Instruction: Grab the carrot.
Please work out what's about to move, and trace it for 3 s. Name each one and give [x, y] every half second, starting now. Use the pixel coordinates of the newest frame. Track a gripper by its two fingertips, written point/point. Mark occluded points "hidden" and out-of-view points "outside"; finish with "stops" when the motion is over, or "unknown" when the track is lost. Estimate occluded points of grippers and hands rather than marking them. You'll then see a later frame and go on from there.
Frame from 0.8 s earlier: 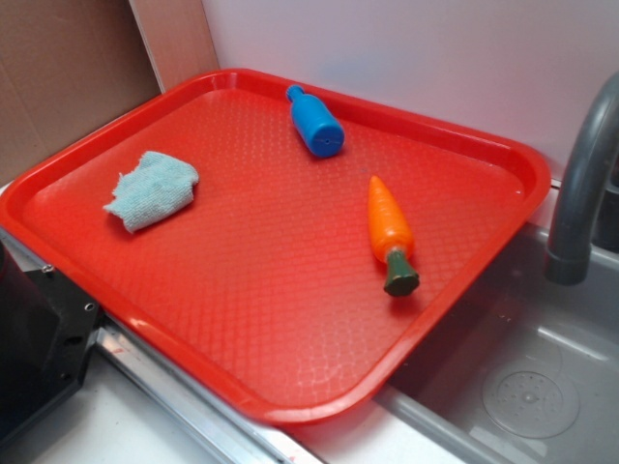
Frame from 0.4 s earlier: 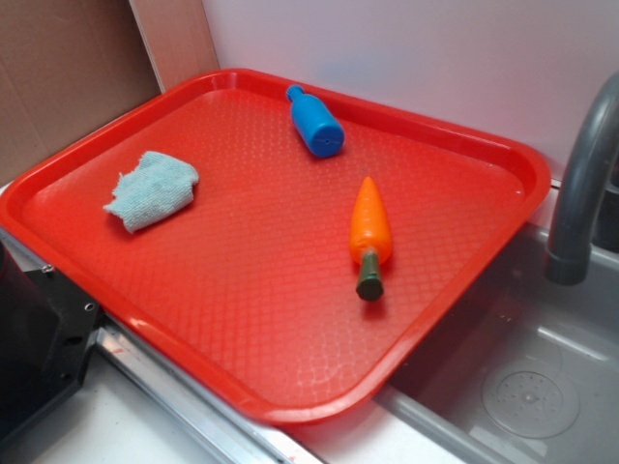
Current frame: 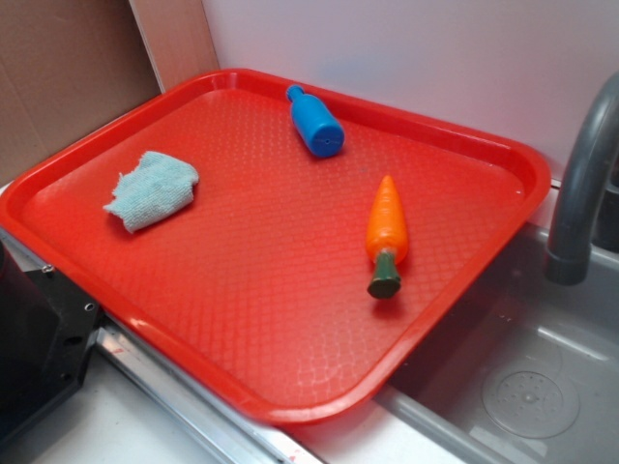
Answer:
orange toy carrot: [386, 235] [373, 236] [378, 235] [375, 236] [388, 236] [321, 169] [197, 57]
robot's right gripper: outside [139, 64]/[242, 40] [279, 144]/[369, 129] [346, 245]/[432, 246] [377, 258]/[452, 263] [334, 207]/[394, 214] [208, 73]/[261, 77]

